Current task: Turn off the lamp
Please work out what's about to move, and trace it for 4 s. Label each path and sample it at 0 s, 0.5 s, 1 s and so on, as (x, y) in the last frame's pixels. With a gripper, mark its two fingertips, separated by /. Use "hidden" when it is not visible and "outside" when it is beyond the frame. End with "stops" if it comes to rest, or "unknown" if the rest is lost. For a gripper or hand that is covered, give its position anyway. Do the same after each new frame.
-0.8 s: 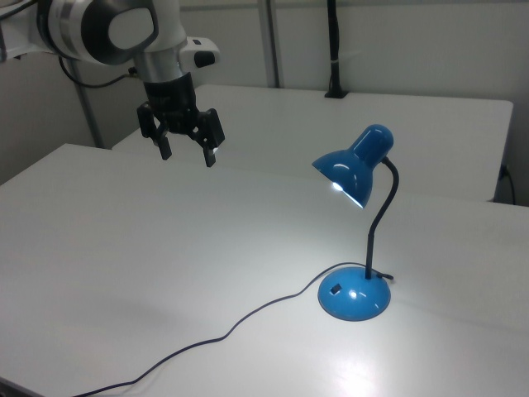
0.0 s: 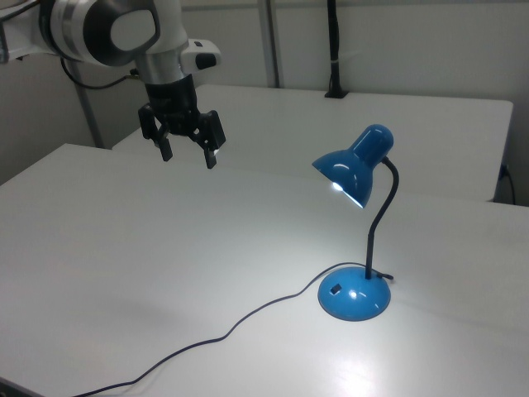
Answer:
gripper: (211, 166)/(171, 160) (227, 181)/(181, 182) (267, 243)/(238, 241) (297, 261)/(297, 261) (317, 280)/(317, 280) (331, 289)/(330, 288) (335, 290)/(334, 290) (333, 294)/(332, 293) (274, 288)/(273, 288)

